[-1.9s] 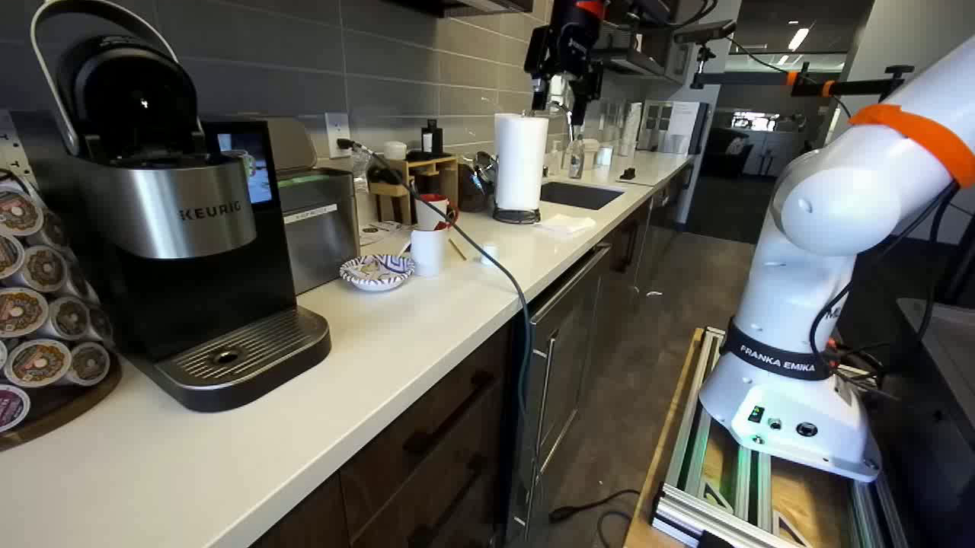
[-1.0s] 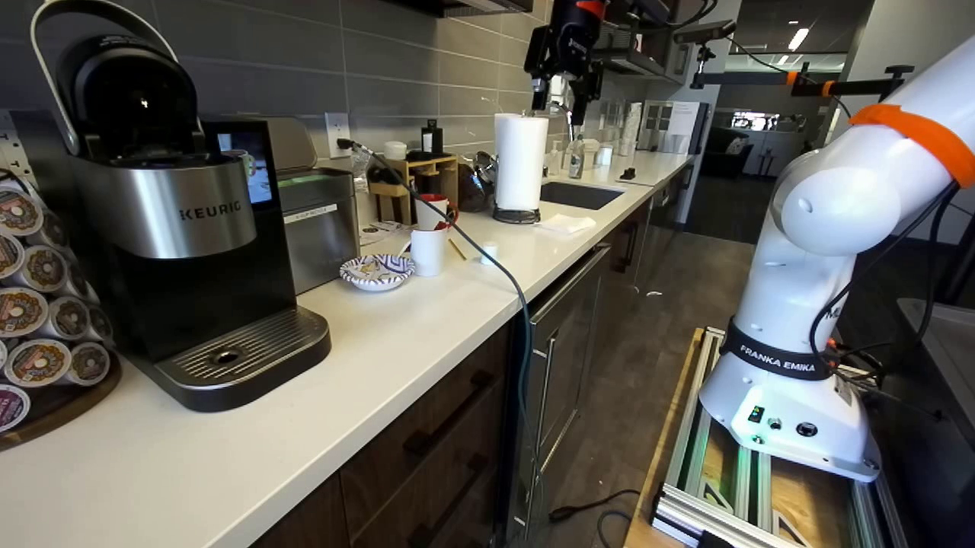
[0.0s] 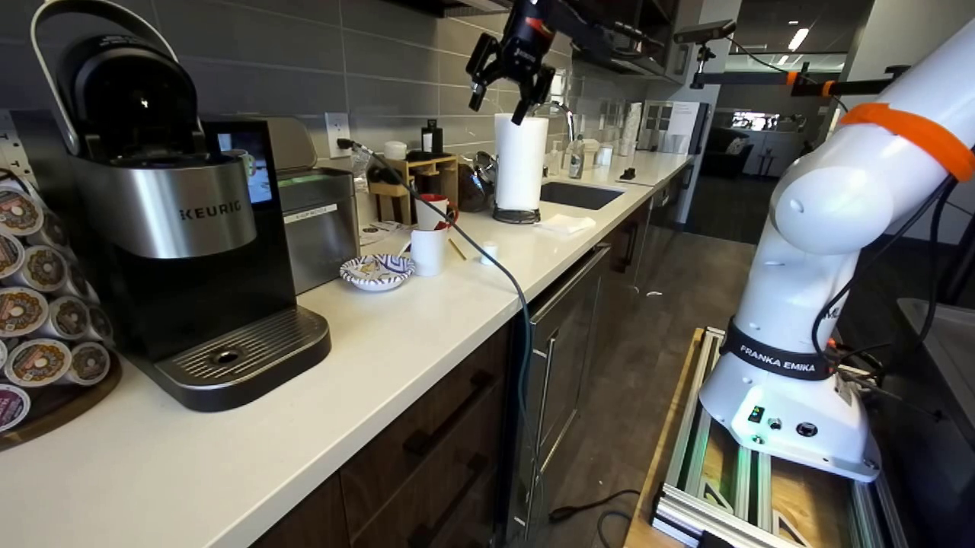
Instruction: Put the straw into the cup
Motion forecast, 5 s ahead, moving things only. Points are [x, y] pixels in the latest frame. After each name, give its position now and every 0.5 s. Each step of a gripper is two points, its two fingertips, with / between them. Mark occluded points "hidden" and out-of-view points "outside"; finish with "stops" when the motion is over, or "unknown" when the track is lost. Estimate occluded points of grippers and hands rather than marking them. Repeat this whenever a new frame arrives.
gripper: [513, 124]/[474, 112] [488, 141]/[452, 139] [495, 147]/[459, 150] [490, 180]/[457, 191] [482, 176]/[451, 190] [484, 189]/[455, 201] [501, 202]/[471, 214] [498, 203]/[468, 214] [498, 205]/[469, 214] [488, 198]/[457, 199] [495, 205]/[464, 203]

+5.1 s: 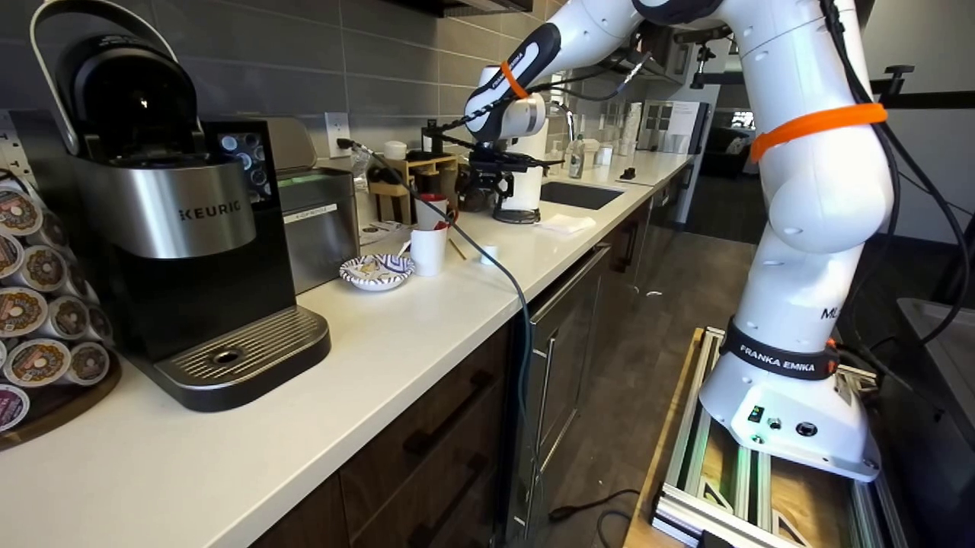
tan straw: [457, 248] [457, 248] [457, 248] [457, 248] [457, 248] [457, 247] [457, 229] [458, 200] [448, 184] [431, 170] [427, 167]
gripper: [498, 211]/[466, 210] [499, 216]/[467, 216] [481, 230]/[450, 228] [475, 239]/[445, 240] [463, 243]/[446, 245] [454, 244]/[453, 244] [453, 226]/[452, 226] [473, 199]/[472, 199] [446, 183]/[445, 183] [429, 162]/[428, 161] [436, 153]/[435, 153]

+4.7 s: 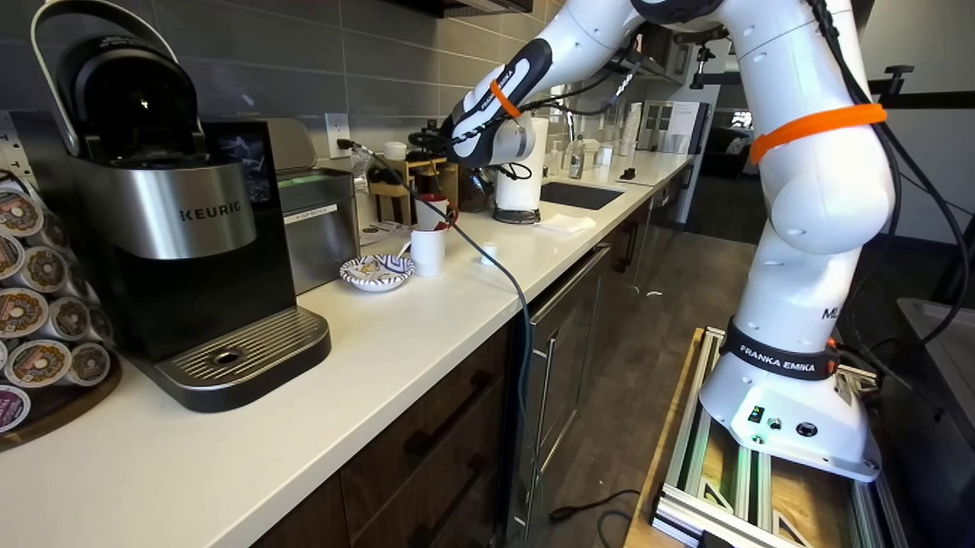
tan straw: [425, 166] [427, 168] [430, 170] [426, 175] [427, 177] [427, 181] [430, 186] [428, 190] hidden hidden hidden
gripper: [428, 155]/[427, 155] [436, 155]/[435, 155] [435, 153]/[434, 153] [423, 135]/[422, 135] [427, 130]/[426, 130] [429, 134]/[428, 134] [431, 147]/[430, 147] [427, 153]/[427, 153] [435, 156]/[420, 154] [439, 130]/[413, 123] [462, 116]/[433, 114]

